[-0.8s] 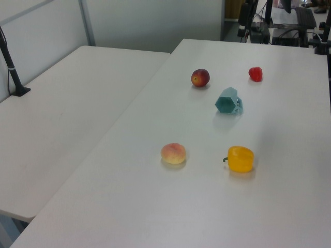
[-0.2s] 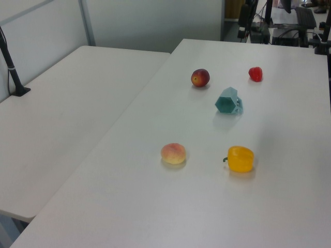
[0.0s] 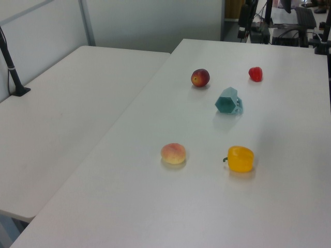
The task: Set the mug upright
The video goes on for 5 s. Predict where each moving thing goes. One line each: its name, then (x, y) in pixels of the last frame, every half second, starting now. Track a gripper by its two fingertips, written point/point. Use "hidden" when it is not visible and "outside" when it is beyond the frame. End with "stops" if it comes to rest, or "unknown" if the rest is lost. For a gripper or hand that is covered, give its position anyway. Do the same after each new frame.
teal hexagonal mug: (229, 101) (229, 101) (229, 101) (229, 101) (229, 101) (229, 101) (229, 101) (229, 101) (229, 100) (230, 99) (231, 92)
gripper: (246, 31)/(240, 38) (246, 33)/(241, 40) (245, 37)/(239, 46) (233, 52)/(224, 64) (227, 65)/(219, 81) (225, 84)/(216, 103) (230, 88)/(222, 107) (232, 85)/(224, 104) (235, 88)/(230, 101) (233, 88)/(232, 92) (234, 87)/(233, 89)

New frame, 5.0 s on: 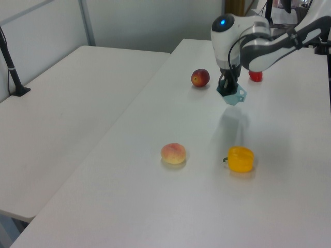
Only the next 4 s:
teal hexagonal mug: (231, 92) (231, 88) (229, 89) (226, 99) (226, 105) stops
gripper: (234, 88)/(234, 89) (230, 83)/(229, 84) (227, 90)/(227, 91) (223, 100)/(223, 101) (222, 105)/(223, 108) (221, 90)/(221, 98) (240, 49)/(236, 55) (255, 30)/(245, 34) (255, 31)/(246, 37)

